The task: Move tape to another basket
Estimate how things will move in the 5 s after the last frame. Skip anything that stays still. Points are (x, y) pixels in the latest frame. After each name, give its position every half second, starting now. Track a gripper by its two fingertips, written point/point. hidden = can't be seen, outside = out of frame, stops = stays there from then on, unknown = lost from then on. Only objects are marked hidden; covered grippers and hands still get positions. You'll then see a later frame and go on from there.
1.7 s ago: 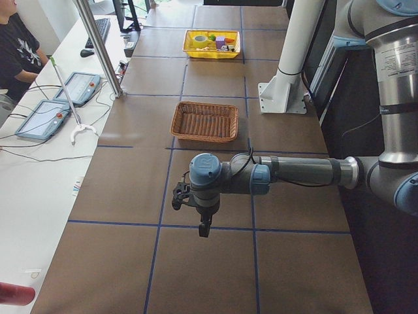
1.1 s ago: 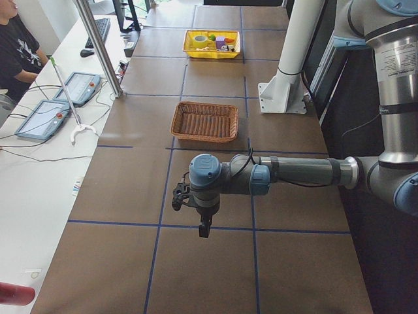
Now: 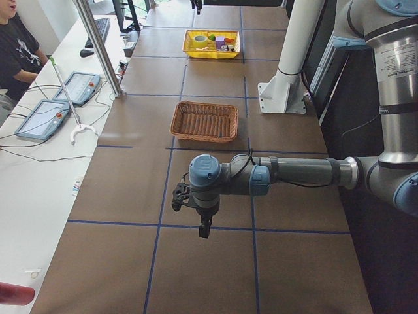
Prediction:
yellow tape roll: (200, 41) (200, 41) (200, 41) (200, 41) (200, 41) (200, 41) (199, 41) (198, 41) (193, 38) (191, 36) (191, 34)
robot's left gripper: (207, 233)/(211, 210) (206, 233)/(211, 210) (206, 232)/(211, 209) (206, 233)/(211, 209) (206, 233)/(211, 210) (207, 233)/(211, 210) (206, 233)/(211, 210) (203, 230)/(208, 207) (178, 212)/(189, 191) (177, 188)/(186, 168) (181, 160)/(188, 141)
robot's right gripper: (198, 15)/(193, 10) (195, 25)/(190, 20) (194, 32)/(189, 27) (195, 37)/(191, 31) (198, 39)/(193, 34) (198, 41)/(195, 38) (197, 40)/(196, 39) (195, 39)/(195, 38) (192, 37)/(191, 36) stops

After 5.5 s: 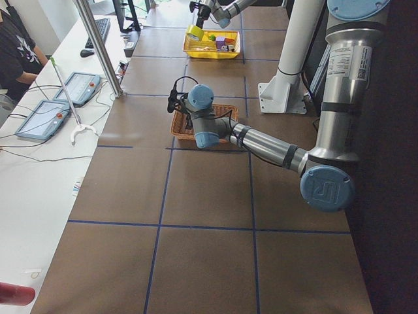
yellow tape roll: (195, 33) (203, 30) (211, 27) (222, 26) (226, 27) (229, 29) (232, 30) (234, 31) stops
robot's left gripper: (188, 124)/(192, 105) (203, 89)/(205, 70) (217, 64)/(218, 45) (229, 48)/(229, 29) (234, 42)/(234, 24) (238, 39)/(237, 21) (240, 36)/(239, 18) stops
robot's right gripper: (194, 36)/(194, 37) (202, 35)/(201, 36) (210, 33)/(209, 35) (220, 33)/(219, 35) (231, 39)/(231, 42) (235, 41)/(234, 44) (236, 42)/(235, 45) (238, 44)/(238, 47) stops

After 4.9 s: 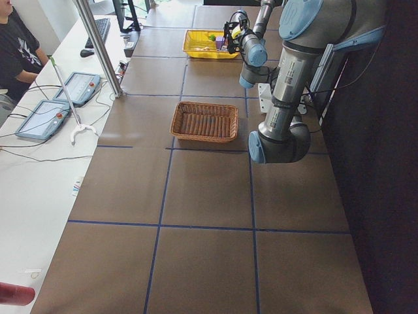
yellow tape roll: (237, 31) (237, 31) (237, 32) (238, 32) (234, 36) (230, 41) (225, 47) (217, 67) (208, 86) (203, 105) (201, 122)
robot's left gripper: (241, 35)/(240, 19) (240, 29)/(240, 24) (240, 28)/(240, 25) (241, 27)/(240, 23) (240, 25)/(239, 21) (234, 28)/(234, 24) (224, 40)/(224, 36) (214, 60)/(213, 56) (206, 81)/(206, 78) (202, 102)/(202, 99) (201, 117)/(202, 114)
robot's right gripper: (240, 45)/(240, 48) (241, 44)/(240, 48) (241, 41)/(240, 50) (242, 36)/(239, 52) (241, 33)/(238, 49) (238, 30)/(235, 44) (223, 30)/(222, 39) (210, 28)/(210, 33) (204, 35)/(205, 34) (203, 30)/(202, 25) (207, 19)/(204, 14)

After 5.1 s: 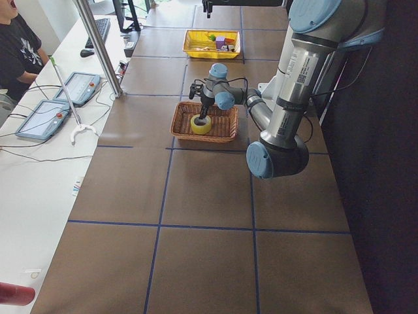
robot's left gripper: (201, 119)/(202, 115) (199, 122)/(205, 112) (187, 137)/(196, 126) (178, 174)/(188, 157) (193, 211)/(201, 190) (206, 226)/(212, 203) (209, 233)/(214, 210) stops
robot's right gripper: (208, 18)/(204, 13) (210, 13)/(206, 8) (214, 6)/(210, 1) (219, 6)/(215, 1) stops

